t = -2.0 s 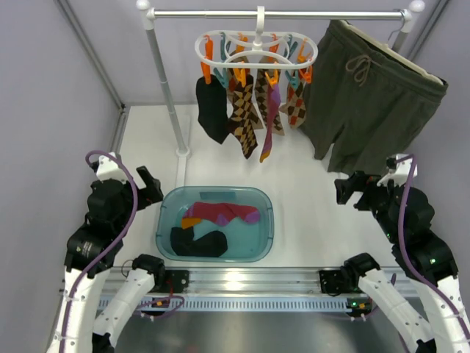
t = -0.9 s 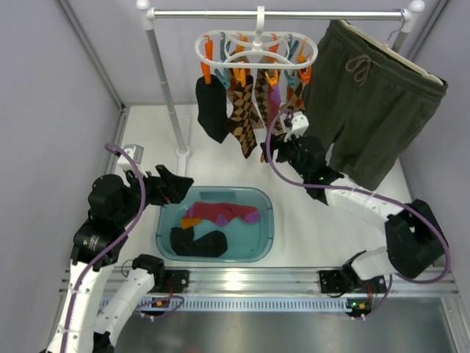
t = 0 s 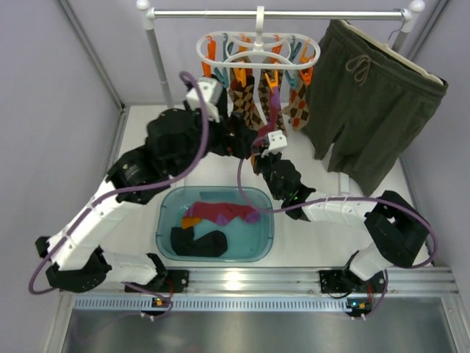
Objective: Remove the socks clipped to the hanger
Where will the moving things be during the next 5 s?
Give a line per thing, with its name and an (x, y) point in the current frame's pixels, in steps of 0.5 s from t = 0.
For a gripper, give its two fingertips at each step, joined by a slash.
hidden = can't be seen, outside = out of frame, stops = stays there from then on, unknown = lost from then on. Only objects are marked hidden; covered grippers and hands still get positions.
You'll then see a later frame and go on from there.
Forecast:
maroon sock with purple cuff: (269, 124) hidden hidden (256, 138) (259, 176) (255, 193) (239, 215) (231, 228) stops
robot's left gripper: (224, 122)/(255, 130) (248, 94)/(284, 100) (248, 85)/(275, 89) (259, 78)/(267, 79) (261, 77)/(271, 79) (234, 98)/(268, 103) (179, 134)/(212, 133) (184, 148)/(216, 149) (192, 153)/(223, 155) (223, 151)/(246, 155) (249, 136)/(249, 136)
robot's right gripper: (254, 146)/(255, 145) (250, 153)/(251, 153) (247, 156)/(248, 156) (246, 158)/(247, 157) (255, 175)/(256, 174) (248, 187)/(249, 186) (227, 223)/(232, 210) (238, 201)/(258, 179) (254, 152)/(279, 140) (262, 159)/(283, 137) (270, 162)/(290, 141)

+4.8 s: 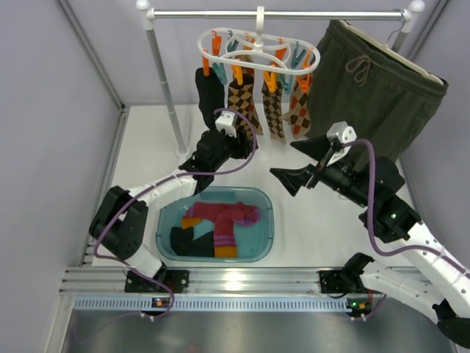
brown and yellow argyle sock: (242, 114) (259, 110) (270, 118) (266, 141) (262, 165) (250, 183) (215, 208) (205, 212) stops
black sock: (211, 101) (211, 106) (214, 110) (215, 112) (216, 114) (216, 115) (212, 102) (212, 113) (215, 109) (221, 108) (230, 116)
tan and orange argyle sock: (299, 109) (299, 105) hidden hidden hidden (296, 103) (295, 104) (295, 100) (295, 99) (295, 102) (292, 107)
tan and orange argyle sock: (249, 97) (246, 96) (242, 101) (242, 101) (243, 101) (243, 101) (246, 101) (240, 101) (243, 101) (242, 101) (239, 98)
robot's left gripper: (241, 139)/(253, 142) (267, 146)/(267, 146) (281, 145)/(281, 145) (286, 149)/(286, 149) (287, 152)/(287, 152) (245, 176)/(245, 176) (204, 211)/(217, 212) (189, 182)/(218, 180) (199, 124)/(225, 124) (239, 127)/(239, 127) (243, 135)/(243, 135)
robot's right gripper: (271, 167)/(290, 142) (270, 125)/(293, 111) (248, 101)/(275, 90) (248, 95)/(269, 85) (257, 77)/(262, 75) (240, 91)/(270, 78) (244, 109)/(277, 92) (255, 144)/(283, 124) (270, 158)/(296, 134) (248, 121)/(277, 104) (233, 75)/(260, 61)

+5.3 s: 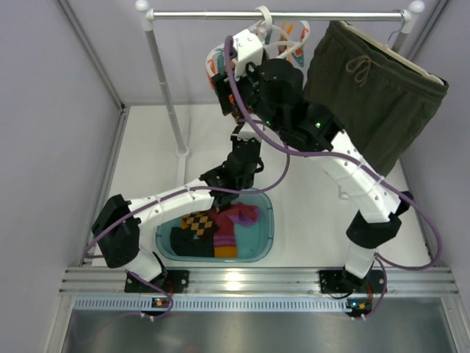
tan and orange argyle sock: hidden hidden hidden (284, 85) (286, 86) (283, 85) (287, 86) (295, 90) (283, 86) (275, 81) (279, 80)
tan and orange argyle sock: (240, 96) (235, 96) (233, 99) (236, 98) (235, 101) (234, 99) (235, 97) (241, 101) (239, 107) (233, 107) (234, 106)
robot's left gripper: (249, 136)/(249, 136) (252, 135)/(252, 135) (255, 134)/(255, 134) (257, 135)/(257, 135) (258, 136)/(258, 136) (248, 142)/(248, 142) (250, 141)/(250, 141) (256, 132)/(256, 132) (274, 133)/(274, 133) (282, 136)/(282, 136) (275, 148)/(275, 148)
robot's right gripper: (215, 89)/(240, 73) (224, 102)/(248, 86) (230, 101)/(254, 84) (222, 98)/(243, 85) (231, 87)/(236, 84) (229, 88)/(234, 86) (225, 89)/(235, 83) (226, 86)/(248, 76) (226, 92)/(251, 82) (245, 93)/(261, 86) (249, 89)/(256, 86)

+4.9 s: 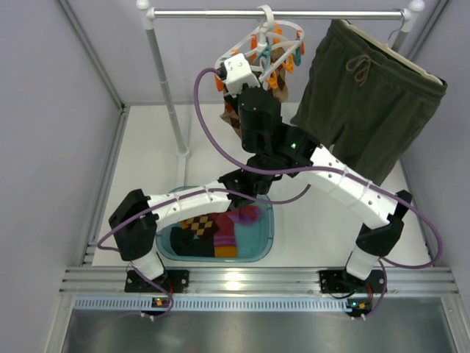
black sock: hidden (232, 161) (196, 220) (200, 231) stops
tan and orange argyle sock: (280, 79) (274, 83) (280, 87) (295, 97) (296, 100) (283, 94) (281, 95) (295, 99) (306, 110) (313, 118) (283, 138)
tan and orange argyle sock: (234, 106) (235, 107) (236, 110) (237, 107) (239, 106) (235, 108) (234, 109) (238, 108) (241, 108) (258, 99) (261, 106)
tan and brown checkered sock: hidden hidden hidden hidden (267, 103) (260, 103) (259, 102) (266, 105) (269, 108) (289, 108) (278, 117)
robot's left gripper: (278, 143)/(278, 143) (256, 154)/(256, 154) (208, 199)/(208, 199) (202, 196)/(229, 200) (236, 159)/(262, 170) (238, 141)/(264, 150) (232, 153)/(255, 165) (230, 160)/(253, 173) (230, 160)/(253, 173) (230, 151)/(255, 162) (234, 127)/(259, 138)
robot's right gripper: (249, 89)/(256, 87) (244, 89)/(251, 86) (238, 96)/(258, 86) (234, 118)/(266, 97) (305, 146)/(337, 135) (295, 127)/(317, 121) (279, 103)/(296, 96) (285, 105)/(286, 104) (304, 106)/(305, 106) (307, 121)/(308, 120) (273, 145)/(273, 145)

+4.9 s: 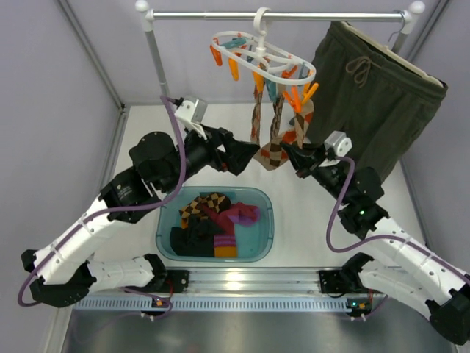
white clip hanger: (264, 59) (263, 57) (262, 57) (260, 57) (258, 57) (257, 55) (258, 55) (258, 52) stops
tan and orange argyle sock: (289, 138) (268, 141) (253, 144) (244, 152) (223, 148) (209, 136) (213, 130) (216, 140) hidden hidden hidden
tan and orange argyle sock: (257, 107) (273, 103) (277, 97) (283, 96) (281, 100) stops
tan and brown checkered sock: (278, 116) (279, 118) (273, 119) (275, 120) (267, 125) (262, 126) (267, 122) (262, 124) (262, 124) (256, 126) (258, 125)
robot's left gripper: (233, 134)/(258, 145) (245, 121)/(272, 133) (261, 98)/(287, 114) (262, 106)/(288, 123) (224, 116)/(256, 128) (186, 118)/(220, 122) (186, 86)/(224, 94) (212, 113)/(243, 126) (209, 106)/(242, 115) (207, 91)/(240, 99) (203, 87)/(230, 92)
robot's right gripper: (281, 140)/(282, 140) (254, 142)/(255, 142) (238, 146)/(239, 145) (234, 154)/(235, 153) (215, 154)/(215, 154) (192, 145)/(192, 144) (188, 122)/(189, 122) (204, 155)/(204, 154) (193, 148)/(193, 148) (185, 145)/(186, 144) (185, 146)/(186, 145)

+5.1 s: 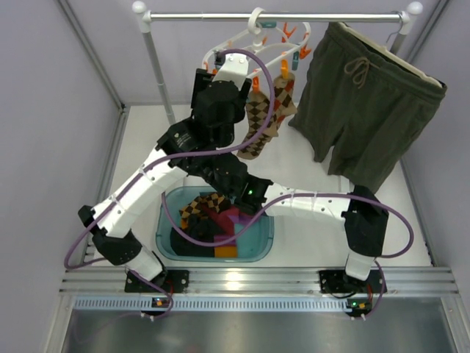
white clip hanger: (257, 50) (253, 49) (252, 48) (248, 46) (248, 49) (247, 51) stops
tan and orange argyle sock: hidden hidden hidden (214, 158) (228, 207) (229, 223) stops
tan and orange argyle sock: (283, 101) (279, 100) (278, 98) (272, 93) (277, 96) (273, 95) (271, 92) (272, 94) (270, 99) (271, 102) (270, 105)
tan and brown checkered sock: (258, 125) (251, 124) (253, 124) (250, 123) (257, 123) (255, 126) (254, 122) (253, 122) (241, 126) (238, 129) (228, 132)
robot's left gripper: (204, 87)/(230, 92) (203, 88)/(224, 92) (208, 90)/(219, 92) (213, 90)/(220, 92) (199, 88)/(226, 92) (188, 96)/(224, 100) (202, 131)/(231, 138) (208, 164)/(230, 177) (202, 156)/(224, 170) (193, 97)/(224, 104) (220, 106)/(258, 113)
robot's right gripper: (185, 146)/(186, 145) (190, 151)/(190, 150) (190, 150)/(191, 149) (204, 166)/(205, 165) (215, 203)/(215, 202) (221, 230)/(231, 203) (269, 158)/(293, 144) (262, 125)/(275, 112) (250, 137)/(251, 136) (230, 153)/(230, 152) (209, 162)/(210, 161)

